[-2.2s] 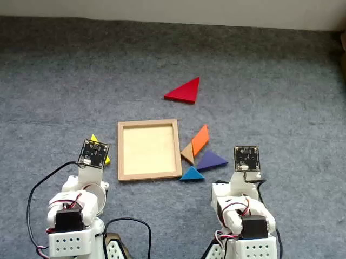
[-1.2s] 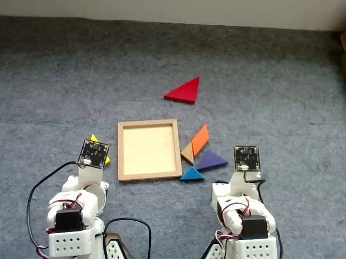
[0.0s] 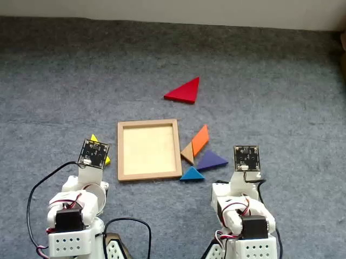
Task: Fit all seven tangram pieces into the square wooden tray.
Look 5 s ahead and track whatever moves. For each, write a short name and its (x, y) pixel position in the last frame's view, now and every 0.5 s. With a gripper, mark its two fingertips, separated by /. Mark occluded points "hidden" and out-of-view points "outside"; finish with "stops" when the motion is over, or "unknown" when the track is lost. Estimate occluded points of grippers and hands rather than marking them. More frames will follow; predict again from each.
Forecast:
large red triangle: (185, 92) (185, 92) (185, 92) (185, 92) (185, 92) (185, 92) (185, 92) (185, 92) (186, 90) (187, 83) (186, 90)
right gripper: (222, 183)/(228, 183) (228, 181)/(234, 181) (238, 159)/(244, 160) (241, 115)/(247, 117) (228, 106)/(233, 106) (214, 96)/(220, 96) (203, 88)/(209, 88) (203, 92)/(208, 91) (201, 93)/(206, 92) (201, 82)/(206, 81) (203, 96)/(208, 96)

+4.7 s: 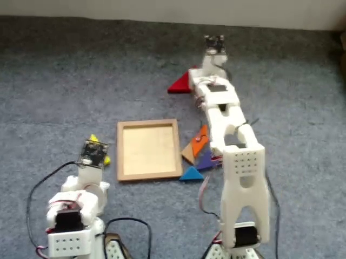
large red triangle: (187, 83) (186, 94) (186, 94) (186, 94) (186, 94) (186, 94) (186, 94) (187, 97) (196, 117) stops
orange parallelogram: (200, 140) (200, 140) (200, 140) (200, 140) (200, 140) (200, 140) (200, 140) (200, 140) (200, 140) (208, 148) (211, 153)
purple triangle: (211, 161) (211, 161) (211, 161) (211, 161) (211, 161) (211, 161) (211, 161) (211, 161) (211, 161) (212, 166) (211, 169)
right gripper: (201, 86)/(206, 86) (204, 103)/(209, 103) (208, 111)/(213, 110) (196, 110)/(202, 108) (193, 116)/(198, 114) (196, 117)/(202, 116) (196, 100)/(201, 99) (196, 104)/(201, 103) (203, 117)/(209, 116) (215, 141)/(220, 140) (216, 133)/(221, 131)

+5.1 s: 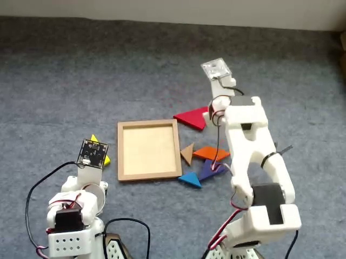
large red triangle: (196, 117) (196, 117) (204, 128) (211, 138) (215, 147) (215, 149) (215, 149) (226, 144) (238, 141) (240, 144) (240, 146)
orange parallelogram: (211, 153) (211, 153) (211, 153) (211, 155) (209, 165) stops
purple triangle: (210, 170) (210, 170) (210, 170) (210, 172) (208, 182) stops
right gripper: (215, 129)/(221, 128) (205, 116)/(210, 115) (211, 127)/(216, 125) (216, 138)/(222, 135) (222, 146)/(227, 143) (221, 156)/(225, 153) (212, 152)/(217, 149) (221, 147)/(226, 144) (233, 142)/(238, 140) (237, 138)/(243, 136) (248, 143)/(254, 142)

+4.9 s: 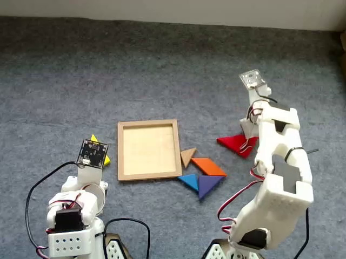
large red triangle: (240, 144) (239, 156) (239, 156) (239, 156) (238, 155) (239, 154) (245, 155) (244, 156) (243, 158) (239, 158) (234, 153)
right gripper: (247, 140)/(252, 138) (255, 157)/(261, 155) (253, 163)/(259, 160) (229, 174)/(245, 164) (225, 171)/(244, 157) (226, 168)/(246, 152) (233, 164)/(252, 150) (233, 164)/(252, 150) (233, 169)/(251, 153) (232, 168)/(246, 153) (225, 162)/(240, 147)

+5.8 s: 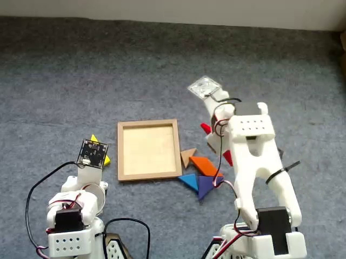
large red triangle: (225, 145) (176, 129) (156, 137) (150, 136) (149, 135) stops
right gripper: (214, 152)/(230, 137) (172, 140)/(183, 124) (159, 149)/(162, 129) (154, 149)/(157, 128) (155, 158)/(160, 129) (157, 167)/(164, 129) (154, 158)/(163, 129) (152, 148)/(162, 129) (157, 142)/(167, 130) (173, 141)/(182, 133) (188, 141)/(196, 137)

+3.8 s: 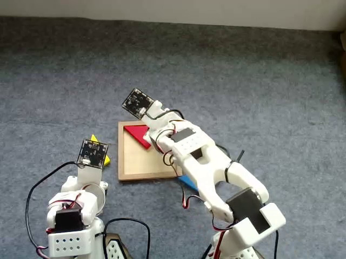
left gripper: (97, 186)/(91, 185) (97, 186)/(91, 185) (97, 186)/(91, 185) (97, 186)/(91, 185) (98, 186)/(93, 185) (75, 174)/(69, 173) (89, 170)/(78, 165) (103, 169)/(83, 158) (109, 165)/(83, 153) (111, 158)/(84, 148) (108, 156)/(81, 146)
right gripper: (150, 142)/(162, 128) (166, 142)/(176, 132) (182, 141)/(190, 135) (198, 140)/(204, 139) (204, 156)/(210, 155) (205, 169)/(211, 168) (210, 168)/(215, 167) stops

